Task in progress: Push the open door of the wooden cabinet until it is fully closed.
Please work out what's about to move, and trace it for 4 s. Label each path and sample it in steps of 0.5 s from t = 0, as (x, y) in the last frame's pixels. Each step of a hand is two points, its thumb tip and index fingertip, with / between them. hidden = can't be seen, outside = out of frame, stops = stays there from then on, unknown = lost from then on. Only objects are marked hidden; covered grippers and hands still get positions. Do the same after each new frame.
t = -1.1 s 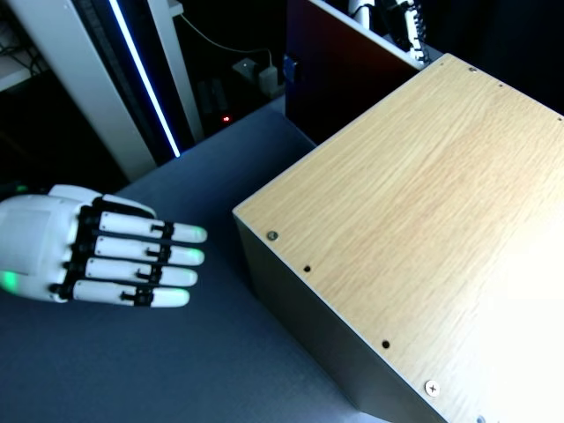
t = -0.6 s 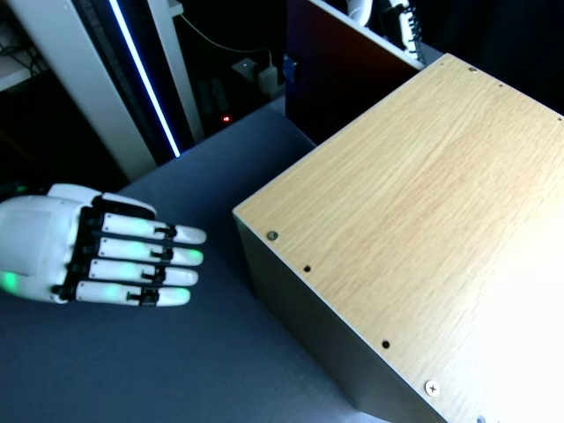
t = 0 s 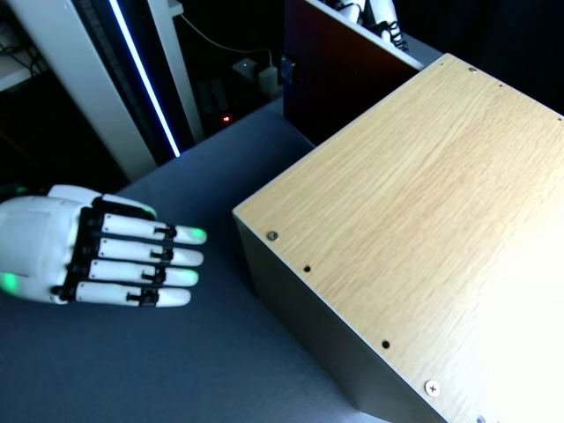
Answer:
red-brown cabinet door: (344, 90) (337, 93) (324, 102) (308, 123) (303, 136) (302, 139) hidden hidden hidden
right robot hand: (339, 41)/(388, 79) (331, 47)/(367, 90) (316, 59)/(350, 103) (302, 77)/(330, 122) (297, 89)/(325, 134) (294, 99)/(322, 143) (292, 109)/(321, 152) (290, 106)/(320, 150) (291, 83)/(320, 134)

